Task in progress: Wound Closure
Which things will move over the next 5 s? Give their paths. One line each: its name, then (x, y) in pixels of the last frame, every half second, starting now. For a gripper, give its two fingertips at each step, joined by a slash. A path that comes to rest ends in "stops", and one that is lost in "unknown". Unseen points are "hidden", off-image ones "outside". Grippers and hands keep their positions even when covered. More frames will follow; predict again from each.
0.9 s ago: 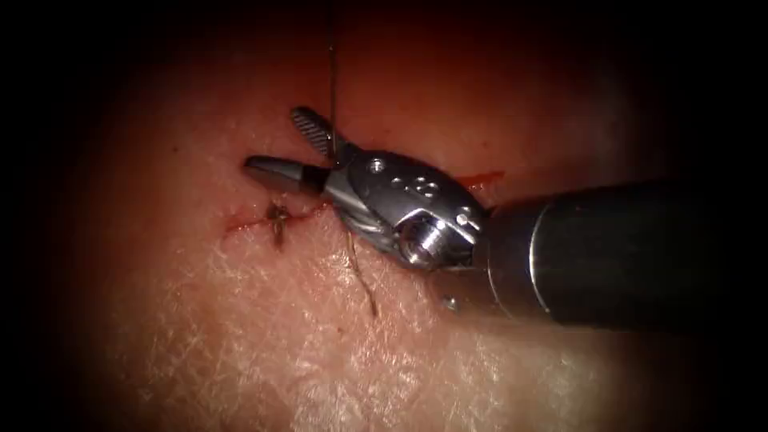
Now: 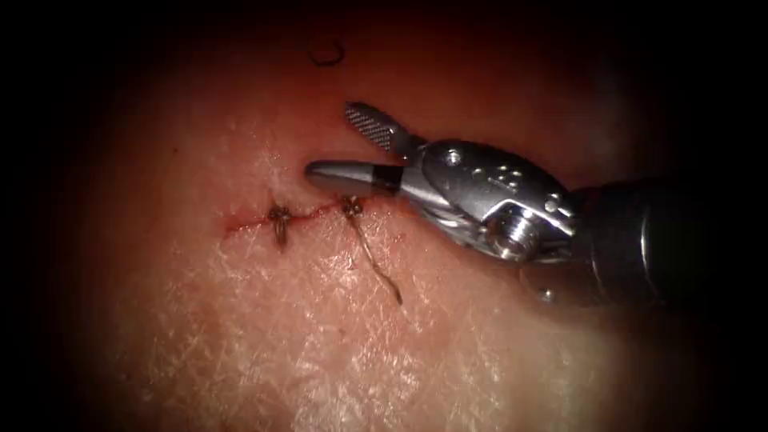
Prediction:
suture thread tail: (373, 259) (373, 259) (373, 259) (373, 259) (373, 259) (373, 259) (373, 259) (373, 259) (373, 259) (371, 259) (353, 248)
left gripper: outside outside outside (141, 174)/(141, 307) (259, 197)/(279, 334) (355, 226)/(368, 336) (388, 251)/(395, 314) (421, 276)/(422, 292) (419, 276)/(417, 324) (415, 282)/(415, 307) (389, 263)/(390, 280)
right gripper: (348, 108)/(307, 172) (395, 144)/(358, 207) (441, 180)/(408, 243) (469, 205)/(438, 268) (475, 207)/(443, 272) (484, 202)/(451, 268) (484, 201)/(451, 267) (485, 200)/(451, 265) (482, 203)/(448, 268) (474, 207)/(439, 272) (471, 200)/(437, 267)

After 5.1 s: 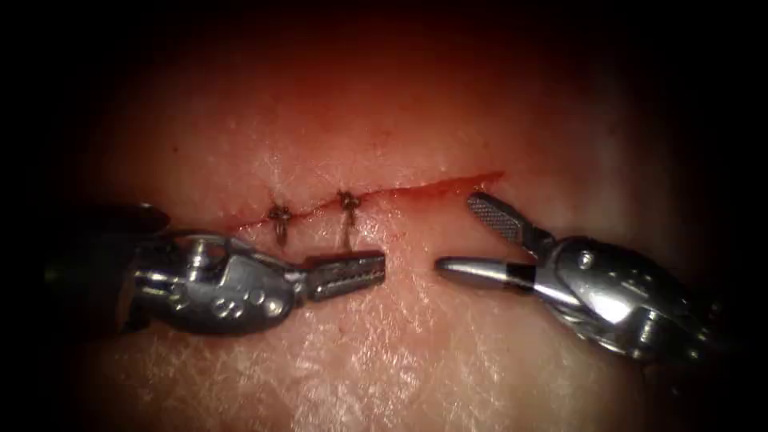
suture thread tail: (348, 245) (336, 196) (311, 181) (315, 188) (319, 195) (322, 200) hidden hidden hidden hidden hidden
left gripper: (383, 258)/(384, 275) (340, 184)/(341, 202) (306, 162)/(307, 179) (312, 173)/(313, 190) (321, 186)/(322, 202) (288, 172)/(290, 190) (197, 124)/(198, 142) (162, 118)/(164, 132) (135, 120)/(138, 171) (132, 134)/(137, 261) (192, 137)/(198, 285)
right gripper: (470, 198)/(437, 265) (382, 200)/(355, 276) (348, 174)/(322, 248) (317, 151)/(289, 225) (271, 141)/(248, 208) (280, 154)/(263, 223) (331, 166)/(305, 251) (413, 176)/(385, 261) (464, 191)/(435, 275) (474, 201)/(446, 286) (500, 170)/(472, 257)

